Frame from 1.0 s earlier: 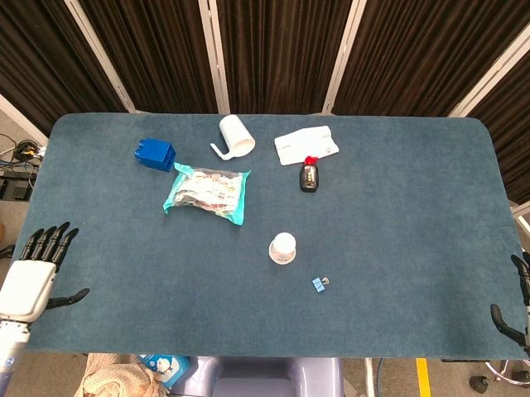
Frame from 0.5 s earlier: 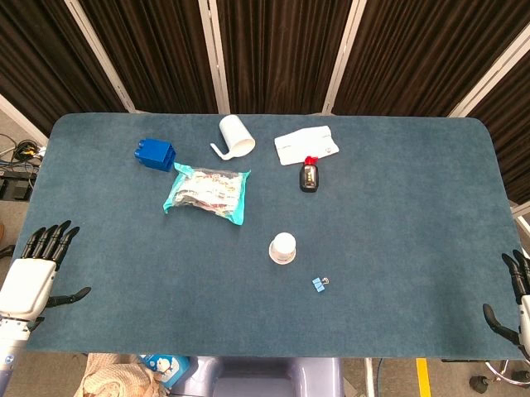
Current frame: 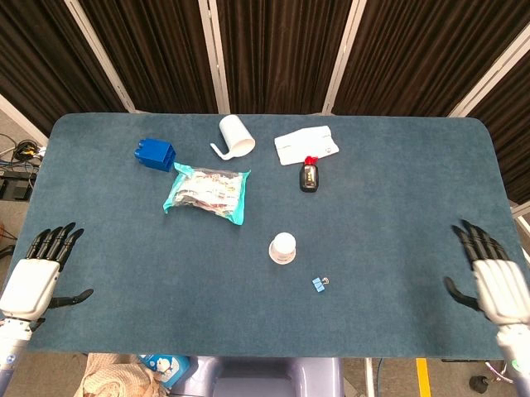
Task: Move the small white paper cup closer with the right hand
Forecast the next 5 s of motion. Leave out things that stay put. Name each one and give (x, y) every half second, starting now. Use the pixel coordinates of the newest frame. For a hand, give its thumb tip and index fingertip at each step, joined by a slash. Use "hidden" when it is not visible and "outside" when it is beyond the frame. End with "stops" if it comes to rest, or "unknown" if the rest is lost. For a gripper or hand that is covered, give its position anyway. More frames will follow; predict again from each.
small white paper cup: (282, 248) (282, 248) (282, 248) (282, 248) (283, 248) (287, 249) (308, 255) (321, 271) (318, 285) stops
left robot hand: (92, 291)/(83, 230) (89, 289)/(77, 228) (84, 286)/(70, 226) (82, 286)/(69, 226) (82, 285)/(68, 225) (83, 285)/(69, 226) (85, 286)/(72, 226) (85, 285)/(73, 225) (83, 283)/(69, 222) stops
right robot hand: (446, 279)/(453, 227) (356, 256)/(348, 208) (301, 261)/(287, 215) (288, 262)/(274, 220) (286, 263)/(274, 226) (289, 261)/(280, 234) (311, 266)/(302, 242) (324, 283)/(315, 258) (320, 295)/(312, 272) (323, 298)/(308, 253) (367, 281)/(357, 233)

